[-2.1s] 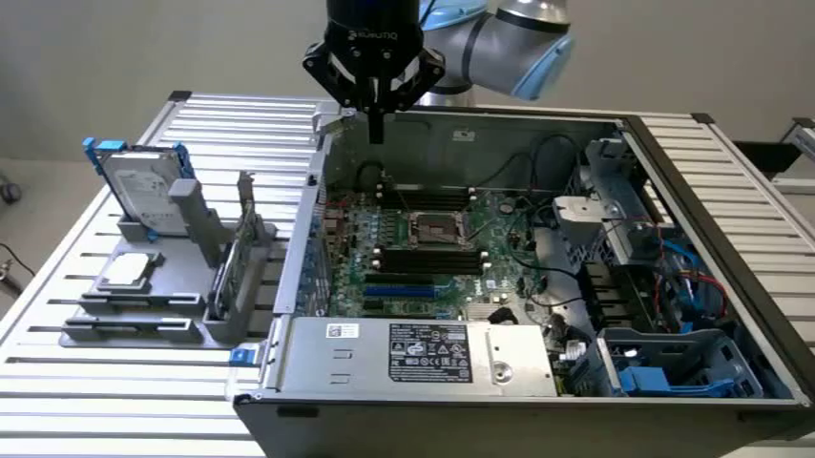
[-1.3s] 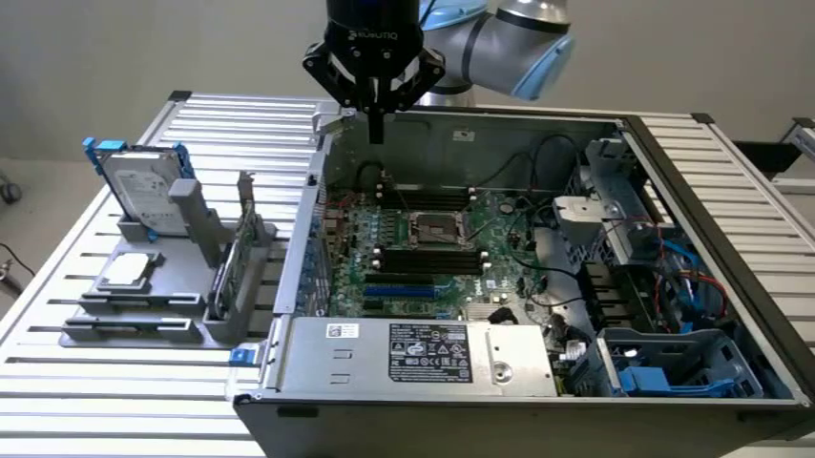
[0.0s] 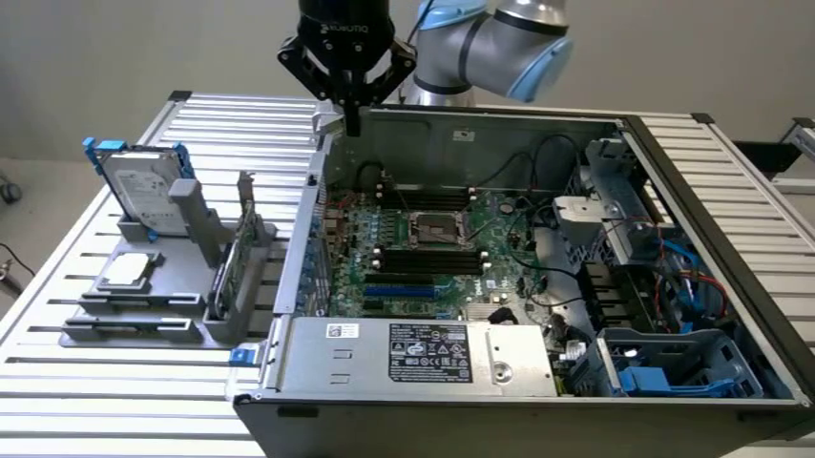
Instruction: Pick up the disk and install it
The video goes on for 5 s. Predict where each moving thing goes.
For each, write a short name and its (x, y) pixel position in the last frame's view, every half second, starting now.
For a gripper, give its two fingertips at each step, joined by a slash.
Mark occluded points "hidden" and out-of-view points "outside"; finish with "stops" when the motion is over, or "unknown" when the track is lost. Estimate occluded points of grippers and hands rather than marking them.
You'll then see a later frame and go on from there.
gripper: (358, 136)/(357, 136) (337, 132)/(337, 132) (317, 130)/(316, 130) (296, 129)/(296, 129) (276, 128)/(276, 128) (256, 127)/(256, 127) (236, 126)/(236, 126) (216, 125)/(215, 125) (196, 124)/(196, 124) (176, 122)/(176, 122) (156, 121)/(156, 121)

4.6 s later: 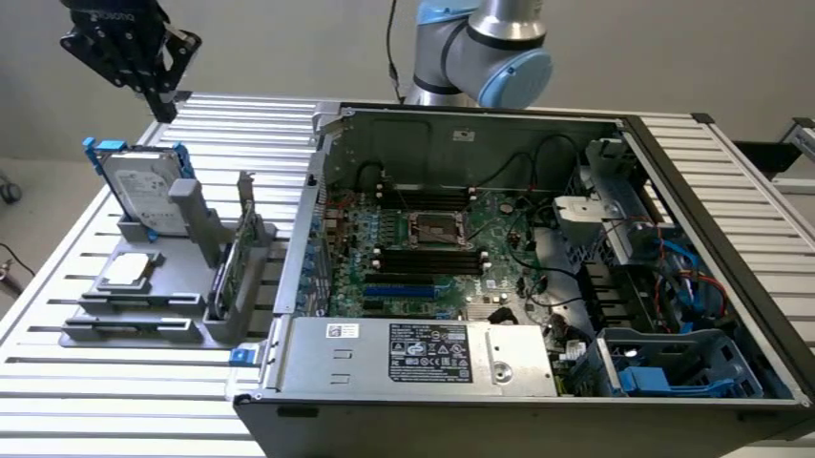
gripper: (172, 122)/(172, 122) (152, 121)/(152, 121) (133, 119)/(133, 119) (117, 114)/(117, 114) (109, 109)/(109, 109) stops

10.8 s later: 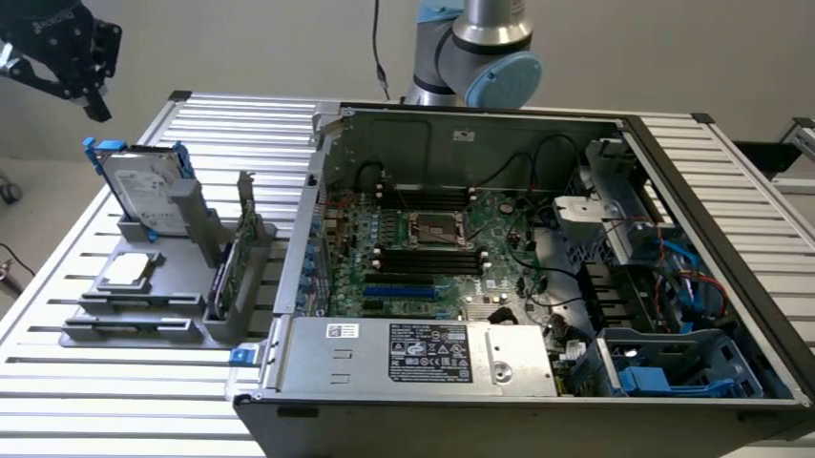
gripper: (103, 121)/(103, 122) (103, 122)/(102, 122) (103, 122)/(102, 122) (103, 123)/(102, 124) (103, 124)/(103, 124) (104, 124)/(104, 125) (107, 123)/(103, 128) (112, 117)/(99, 134) (115, 119)/(99, 141) (118, 126)/(103, 148) (120, 132)/(106, 155)

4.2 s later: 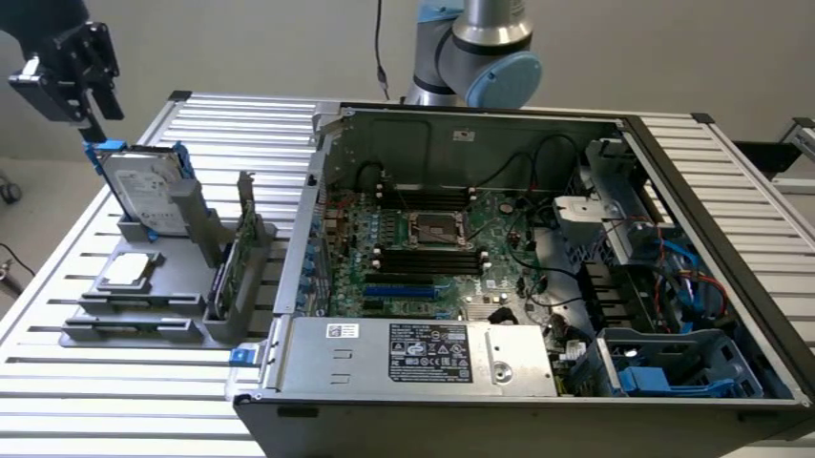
gripper: (116, 122)/(101, 144) (119, 128)/(104, 151) (121, 135)/(107, 157) (124, 141)/(111, 164) (127, 147)/(114, 169) (128, 151)/(116, 174) (129, 154)/(117, 176) stops

